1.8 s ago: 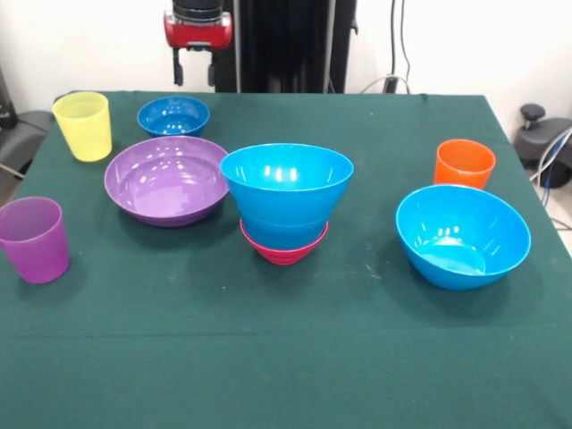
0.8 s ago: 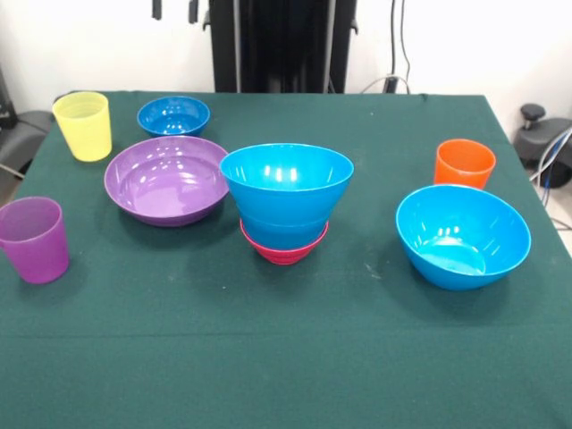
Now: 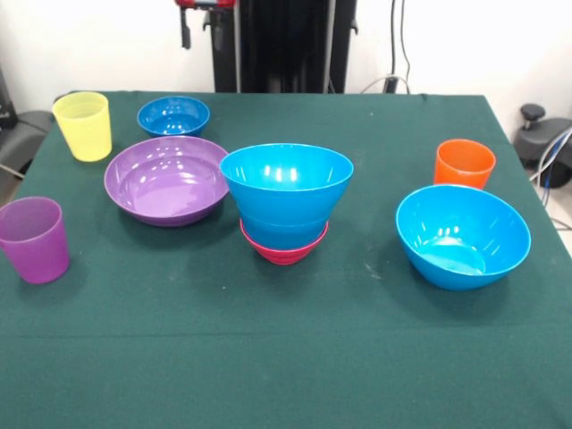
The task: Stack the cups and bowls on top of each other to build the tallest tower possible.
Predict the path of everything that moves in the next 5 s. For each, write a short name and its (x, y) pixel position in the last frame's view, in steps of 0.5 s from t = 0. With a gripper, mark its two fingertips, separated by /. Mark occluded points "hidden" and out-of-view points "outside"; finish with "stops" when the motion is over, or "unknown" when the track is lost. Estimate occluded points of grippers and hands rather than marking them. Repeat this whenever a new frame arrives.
red two-finger gripper: (187, 48)/(218, 50) (201, 62)/(232, 63) (197, 64)/(228, 65) (192, 70)/(222, 71) (186, 82)/(216, 83) (183, 96)/(215, 97) (189, 102)/(221, 103) (192, 106)/(223, 108) (190, 107)/(222, 109) (178, 98)/(211, 99) (171, 84)/(205, 87)

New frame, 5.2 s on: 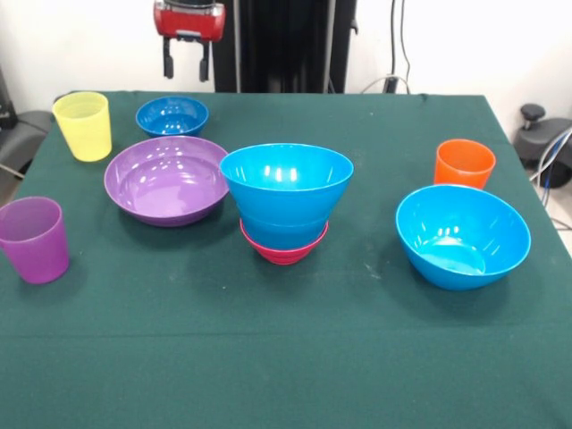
red two-finger gripper: (169, 78)/(204, 81) (175, 70)/(209, 72) (183, 76)/(218, 79) (189, 92)/(224, 95) (193, 111)/(228, 113) (198, 122)/(232, 123) (194, 122)/(229, 124) (168, 115)/(204, 118) (164, 114)/(200, 117) (176, 117)/(212, 120) (176, 117)/(211, 120)

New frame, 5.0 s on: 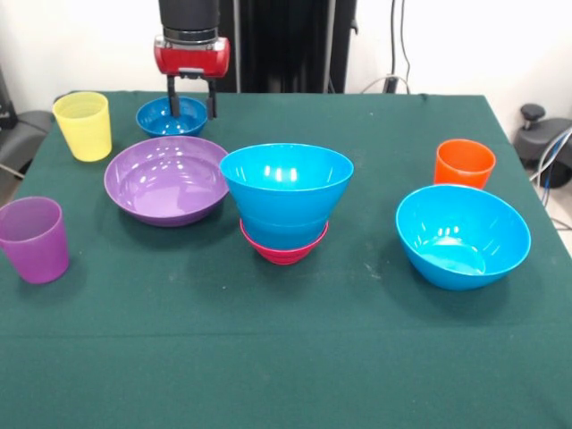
small blue bowl: (173, 120) (173, 120) (173, 120) (176, 121) (174, 121) (173, 121) (173, 121) (173, 121) (167, 121) (159, 120) (150, 94)
red two-finger gripper: (176, 117)/(211, 120) (181, 116)/(216, 119) (194, 122)/(229, 123) (196, 129)/(229, 130) (196, 129)/(228, 130) (193, 129)/(225, 130) (189, 128)/(223, 129) (189, 127)/(222, 128) (192, 123)/(206, 125) (184, 120)/(196, 123) (173, 88)/(185, 91)

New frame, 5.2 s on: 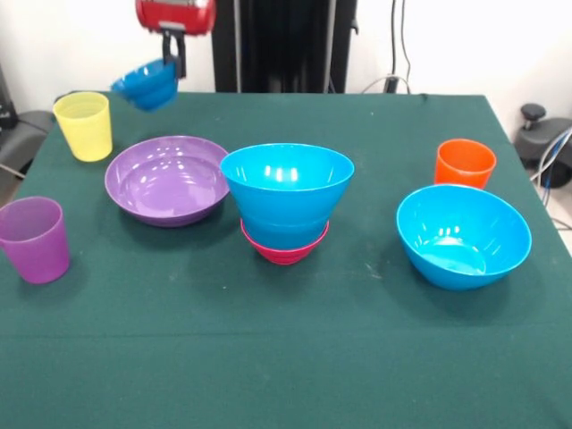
small blue bowl: (147, 84) (157, 43) (181, 30) (210, 30) (240, 42) (250, 55) (250, 60) (250, 63) (269, 91) (277, 110) (263, 99)
red two-finger gripper: (169, 76)/(181, 79) (179, 34)/(191, 37) (205, 18)/(217, 21) (236, 16)/(248, 19) (267, 28)/(280, 31) (278, 40)/(290, 44) (278, 45)/(291, 49) (281, 48)/(294, 52) (298, 76)/(312, 79) (307, 95)/(321, 99) (295, 84)/(309, 87)

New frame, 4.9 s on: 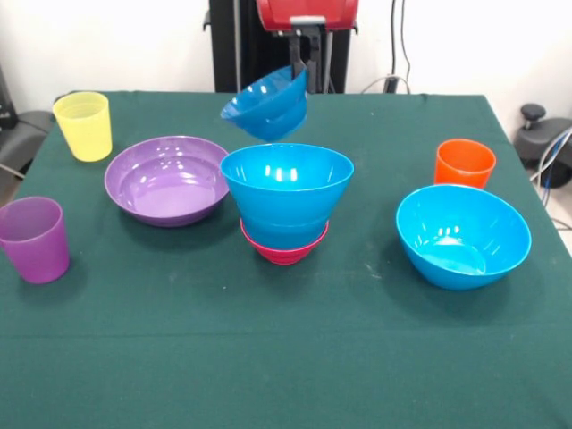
small blue bowl: (267, 105) (248, 76) (253, 80) (263, 90) (261, 97) (256, 100) (249, 101) (243, 100) (249, 99) (267, 99) (276, 99)
red two-finger gripper: (299, 89)/(313, 93) (282, 61)/(296, 64) (286, 65)/(301, 69) (295, 76)/(310, 80) (294, 83)/(308, 86) (289, 86)/(303, 89) (283, 86)/(297, 90) (278, 86)/(293, 89) (285, 85)/(300, 88) (303, 85)/(318, 88) (311, 85)/(327, 88)

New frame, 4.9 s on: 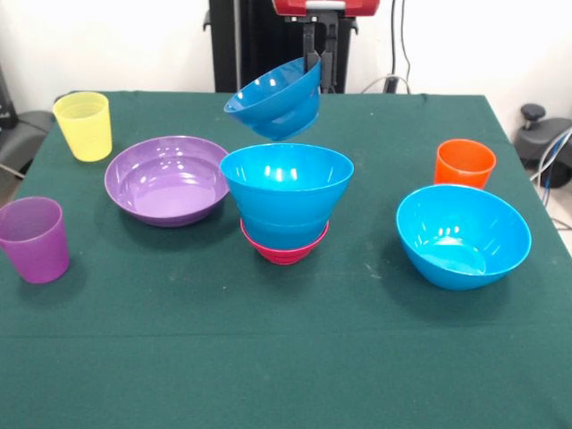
small blue bowl: (275, 99) (277, 99) (277, 101) (288, 116) (293, 124) (293, 125) (287, 125) (262, 125) (254, 125) stops
red two-finger gripper: (311, 85)/(326, 88) (313, 85)/(328, 88) (315, 87)/(329, 90) (324, 101)/(340, 105) (329, 110)/(344, 114) (328, 111)/(343, 114) (323, 112)/(338, 115) (297, 112)/(312, 115) (288, 112)/(304, 115) stops

